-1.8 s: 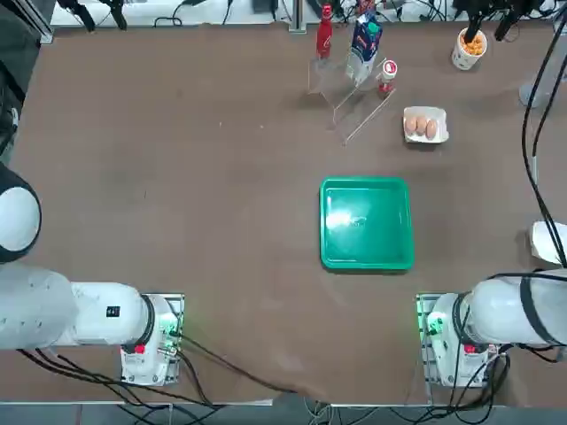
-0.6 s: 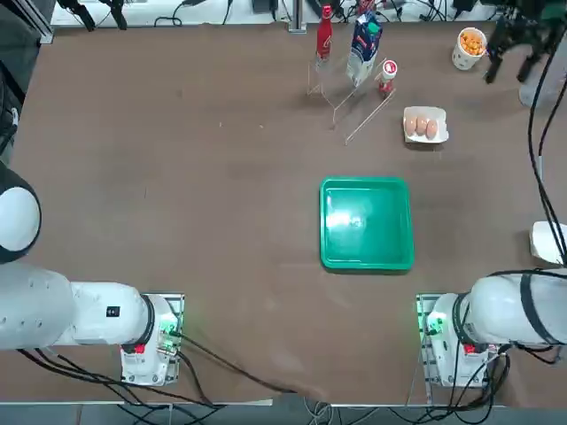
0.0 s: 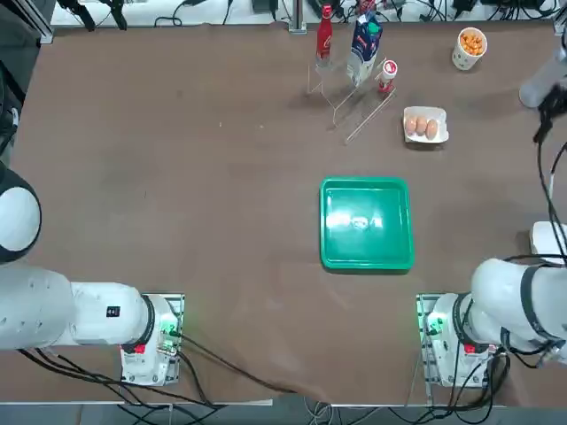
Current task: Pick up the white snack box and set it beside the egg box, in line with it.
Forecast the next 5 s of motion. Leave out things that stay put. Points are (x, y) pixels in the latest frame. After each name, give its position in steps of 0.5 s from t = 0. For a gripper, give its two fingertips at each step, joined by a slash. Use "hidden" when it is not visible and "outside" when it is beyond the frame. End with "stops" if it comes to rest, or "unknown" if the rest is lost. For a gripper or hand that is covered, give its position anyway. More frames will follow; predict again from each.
white snack box: (552, 242) (552, 242) (552, 242) (552, 242) (552, 242) (552, 242) (552, 242) (558, 240) hidden hidden (506, 107)
right gripper: (536, 142)/(565, 150) (526, 178)/(553, 188) (516, 215)/(539, 226) (516, 229)/(536, 239) (520, 235)/(537, 244) (524, 240)/(536, 248) (530, 245)/(533, 248) (535, 237)/(539, 240) outside outside (483, 110)/(487, 112)

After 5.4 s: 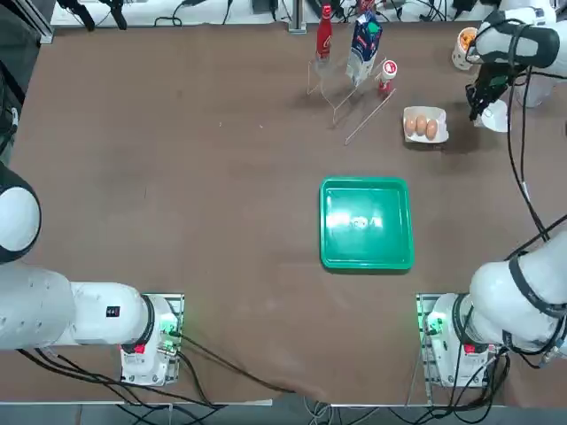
white snack box: (492, 115) (486, 123) (482, 127) stops
right gripper: (471, 119)/(475, 120) (465, 126)/(469, 127) (461, 130)/(465, 130) (459, 128)/(462, 129) (459, 128)/(463, 129) (468, 95)/(482, 97) (478, 62)/(500, 65) (487, 29)/(518, 33) (492, 23)/(525, 19) (487, 37)/(520, 31) (487, 42)/(519, 36)

